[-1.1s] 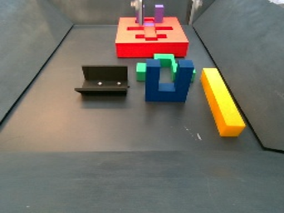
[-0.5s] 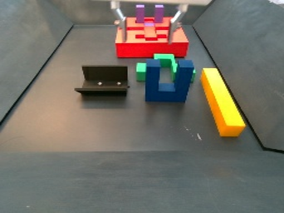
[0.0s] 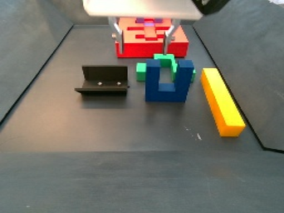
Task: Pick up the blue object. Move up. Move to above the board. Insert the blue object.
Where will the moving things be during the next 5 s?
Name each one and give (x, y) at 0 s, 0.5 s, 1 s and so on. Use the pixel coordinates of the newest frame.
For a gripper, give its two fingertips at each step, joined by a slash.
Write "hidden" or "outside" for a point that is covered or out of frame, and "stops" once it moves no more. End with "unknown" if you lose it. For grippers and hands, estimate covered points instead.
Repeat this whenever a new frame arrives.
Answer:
blue U-shaped block: (168, 81) (168, 81) (167, 81) (164, 81) (164, 81) (165, 80) (165, 79) (165, 57) (172, 7) hidden hidden
gripper: (122, 51)/(161, 53) (126, 63)/(163, 64) (128, 70)/(164, 72) (136, 75)/(158, 75) (139, 75)/(155, 75) (141, 75)/(157, 75) (140, 74)/(155, 74) (139, 54)/(156, 55) outside outside outside

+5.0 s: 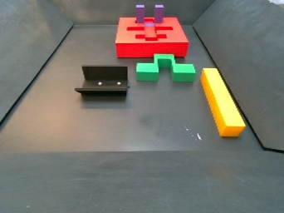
blue U-shaped block: hidden hidden hidden (151, 2) (152, 3) (152, 8) (151, 13) (151, 15) (151, 17) (151, 19) (152, 21)
gripper: outside outside outside outside outside outside (133, 8)/(145, 7) (133, 10)/(144, 10) (132, 11)/(144, 11) (132, 13)/(143, 14) (133, 14)/(145, 14)

